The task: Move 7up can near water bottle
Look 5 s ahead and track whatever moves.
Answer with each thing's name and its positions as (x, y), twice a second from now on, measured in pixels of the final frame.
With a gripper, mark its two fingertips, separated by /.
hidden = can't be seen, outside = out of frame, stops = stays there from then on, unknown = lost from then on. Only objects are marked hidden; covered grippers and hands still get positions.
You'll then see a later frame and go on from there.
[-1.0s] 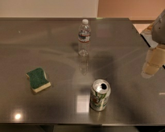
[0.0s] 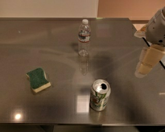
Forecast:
7up can: (100, 95) (100, 95) (100, 95) (100, 95) (100, 95) (100, 95) (100, 95) (99, 91) (100, 82) (101, 70) (100, 61)
robot gripper: (135, 35)/(138, 76) (128, 40)/(134, 83) (120, 46)/(132, 95) (111, 55)/(127, 107) (106, 61)/(121, 112) (101, 66)/(116, 115) (96, 72)/(109, 113) (96, 75)/(103, 101) (98, 69)/(101, 88) (100, 58)/(100, 74) (101, 50)/(98, 64)

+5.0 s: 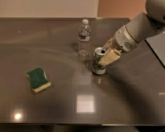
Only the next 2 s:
7up can: (100, 61) (99, 55) (97, 51) (96, 50) (96, 50)
robot gripper: (101, 50)/(98, 64) (100, 45)/(97, 57) (99, 41)/(96, 52) (98, 41)/(95, 52) (97, 41)/(94, 52)

